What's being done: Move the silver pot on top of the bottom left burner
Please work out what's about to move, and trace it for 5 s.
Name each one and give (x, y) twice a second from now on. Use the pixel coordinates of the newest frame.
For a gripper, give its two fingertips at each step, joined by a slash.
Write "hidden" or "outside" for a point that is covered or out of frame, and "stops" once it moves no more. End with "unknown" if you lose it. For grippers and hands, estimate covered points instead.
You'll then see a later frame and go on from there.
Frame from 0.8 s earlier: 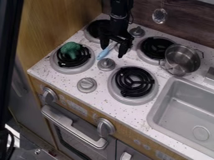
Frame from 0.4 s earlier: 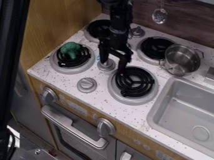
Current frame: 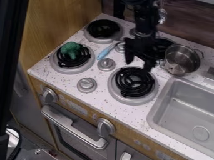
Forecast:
silver pot: (182, 60) (182, 60) (181, 60) (181, 60) (180, 60) (171, 64) (149, 62) (130, 67) (130, 72) (135, 75) (138, 77)
black robot gripper: (128, 64)/(145, 73) (152, 62)/(167, 74) (169, 64)/(183, 77) (176, 70)/(189, 84) (179, 72)/(189, 87) (179, 76)/(184, 81) (158, 72)/(161, 75) (140, 78)/(144, 81) (139, 82)/(146, 87) (141, 84)/(153, 92) (142, 85)/(156, 95)

